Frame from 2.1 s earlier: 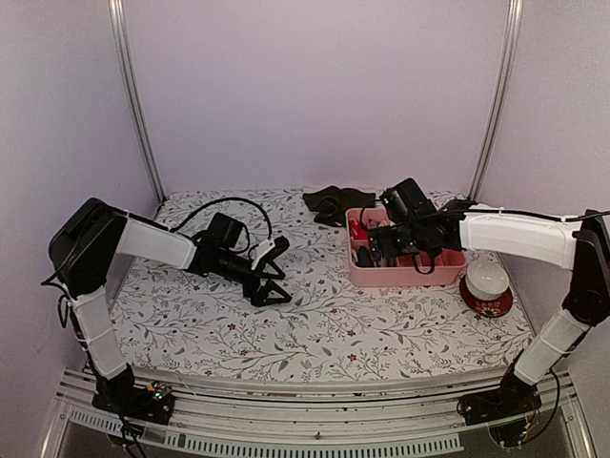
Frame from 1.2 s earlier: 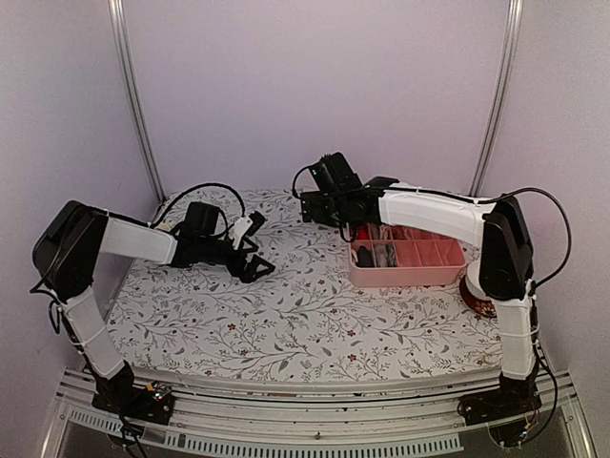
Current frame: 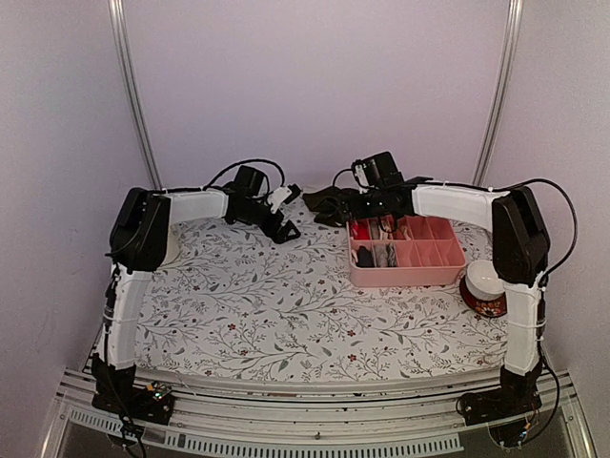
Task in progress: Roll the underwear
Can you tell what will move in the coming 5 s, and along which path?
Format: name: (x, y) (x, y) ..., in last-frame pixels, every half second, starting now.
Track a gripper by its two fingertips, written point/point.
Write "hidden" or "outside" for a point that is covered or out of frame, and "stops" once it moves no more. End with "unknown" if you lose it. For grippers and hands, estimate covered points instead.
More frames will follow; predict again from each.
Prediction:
dark green underwear with cream waistband: (337, 204) (337, 204) (337, 204) (338, 205) (329, 213) (315, 228) (298, 247) (282, 277) (271, 292) (264, 302) (265, 302)
pink divided organizer box: (405, 248) (405, 248) (405, 248) (405, 248) (404, 244) (401, 235) (399, 219) stops
robot's left gripper: (283, 218)/(299, 235) (312, 210)/(326, 235) (321, 206)/(325, 226) (323, 211)/(323, 212) (317, 227)/(317, 227) (295, 250)/(295, 250) (267, 266)/(267, 266) (250, 298)/(250, 298) (219, 285)/(223, 321) (206, 277)/(221, 309) (203, 277)/(219, 308)
robot's right gripper: (338, 210)/(369, 205) (348, 241)/(380, 234) (348, 277)/(382, 269) (344, 285)/(378, 278) (351, 298)/(386, 292) (356, 276)/(389, 273) (353, 250)/(385, 246) (318, 271)/(345, 258) (302, 286)/(326, 278) (293, 282)/(313, 277) (293, 292)/(316, 282)

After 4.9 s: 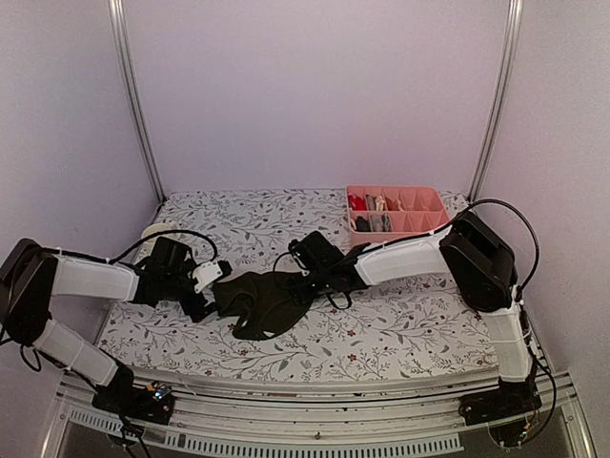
dark green underwear with cream waistband: (264, 302) (273, 301) (292, 315) (306, 325) (311, 327) stops
robot's left gripper: (203, 277)/(219, 308) (203, 265)/(219, 295) (204, 246)/(219, 276) (240, 255)/(250, 290) (256, 264)/(263, 296) (264, 277)/(270, 308) (266, 261)/(274, 293) (259, 241)/(269, 275) (247, 279)/(254, 311) (248, 297)/(253, 325) (247, 301)/(253, 329)
robot's right gripper: (291, 292)/(314, 282) (307, 295)/(330, 281) (327, 316)/(349, 297) (338, 347)/(360, 322) (306, 328)/(329, 301) (291, 344)/(309, 316) (291, 355)/(306, 326) (296, 357)/(315, 324) (302, 284)/(326, 258) (312, 266)/(327, 245) (319, 281)/(328, 260)

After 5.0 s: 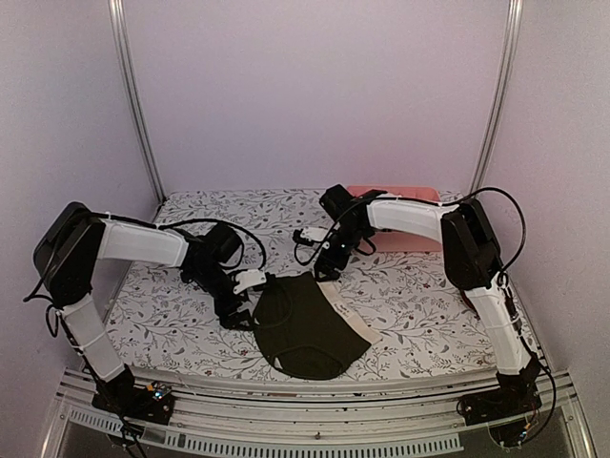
dark green underwear with cream waistband: (312, 325) (312, 322) (313, 318) (312, 313) (309, 309) (309, 309) (316, 305) (317, 302) (313, 298) (305, 308) (298, 318)
robot's left gripper: (247, 301)/(253, 329) (245, 294)/(253, 324) (245, 280)/(256, 310) (244, 259)/(256, 288) (239, 258)/(250, 288) (250, 268)/(260, 299) (250, 265)/(261, 297) (265, 279)/(273, 312) (258, 263)/(268, 297) (248, 260)/(258, 294) (243, 263)/(249, 301)
robot's right gripper: (318, 280)/(327, 258) (322, 281)/(325, 268) (326, 274)/(329, 265) (331, 270)/(335, 262) (335, 268)/(335, 266) (332, 265)/(333, 264) (328, 250)/(328, 249) (327, 247)/(328, 246) (327, 255)/(327, 255) (320, 281)/(321, 280) (318, 312)/(318, 311)

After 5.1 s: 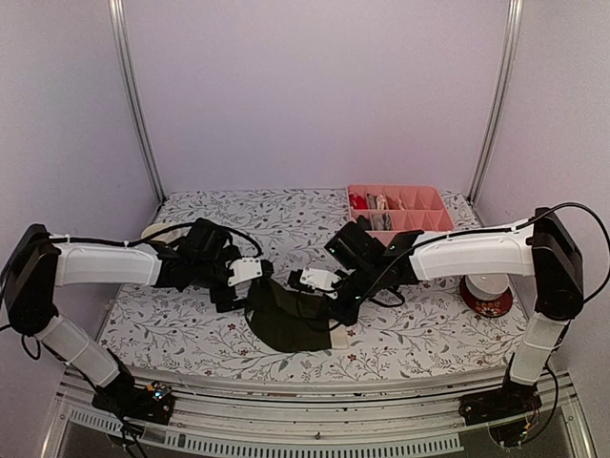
robot's left gripper: (242, 264)/(249, 302) (245, 274)/(247, 312) (258, 286)/(254, 328) (283, 345)/(269, 370) (293, 359)/(284, 375) (295, 355)/(289, 367) (293, 353)/(289, 364) (289, 352)/(285, 362) (287, 353)/(283, 362) (283, 356)/(283, 356) (277, 365)/(277, 365)
robot's right gripper: (317, 317)/(318, 316) (328, 344)/(329, 342) (325, 362)/(326, 354) (325, 328)/(331, 313) (328, 335)/(334, 324) (323, 333)/(330, 322) (322, 332)/(328, 322) (321, 332)/(328, 321) stops

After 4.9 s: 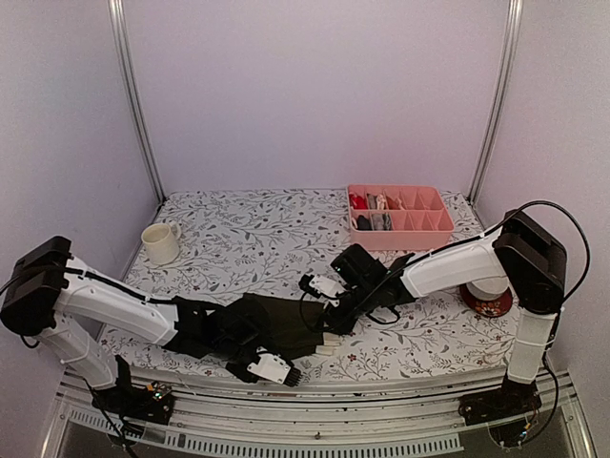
robot's left gripper: (276, 365)/(276, 365) (281, 345)/(270, 369) (277, 333)/(268, 358) (278, 334)/(271, 355) (276, 338)/(272, 351) (274, 338)/(274, 340) (274, 329)/(274, 330) (265, 341)/(265, 341) (261, 342)/(261, 342) (257, 352)/(255, 358) (256, 315)/(244, 353)
robot's right gripper: (318, 329)/(325, 319) (318, 333)/(325, 321) (326, 341)/(333, 326) (335, 357)/(341, 341) (339, 357)/(343, 345) (341, 350)/(342, 347) (338, 349)/(338, 348) (334, 357)/(334, 355) (326, 359)/(327, 356) (330, 375)/(331, 369) (324, 358)/(326, 346)

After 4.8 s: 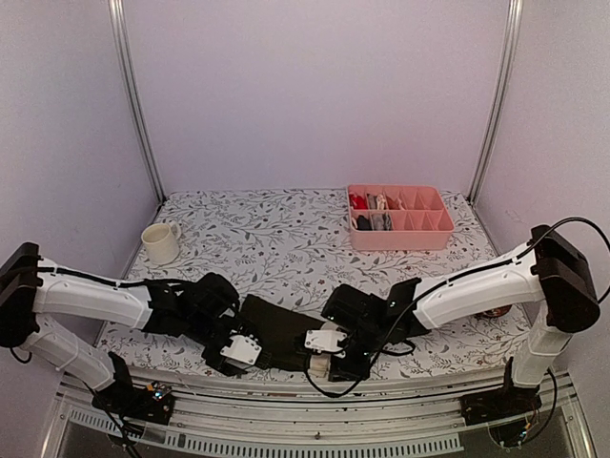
dark green underwear with cream waistband: (287, 336) (287, 336) (287, 336) (288, 314) (285, 307) (285, 306) (285, 306) (284, 307) (281, 309) stops
robot's left gripper: (261, 342)/(246, 372) (255, 284)/(255, 300) (256, 300)/(257, 309) (252, 288)/(254, 297) (236, 252)/(249, 284) (254, 280)/(257, 322) (275, 314)/(269, 351) (281, 320)/(280, 334) (270, 329)/(270, 329) stops
robot's right gripper: (330, 381)/(332, 365) (321, 317)/(323, 314) (322, 338)/(324, 336) (327, 311)/(328, 309) (327, 298)/(337, 287) (344, 265)/(378, 238) (359, 254)/(397, 232) (358, 259)/(394, 235) (331, 313)/(351, 271) (321, 364)/(321, 320) (302, 345)/(307, 306)

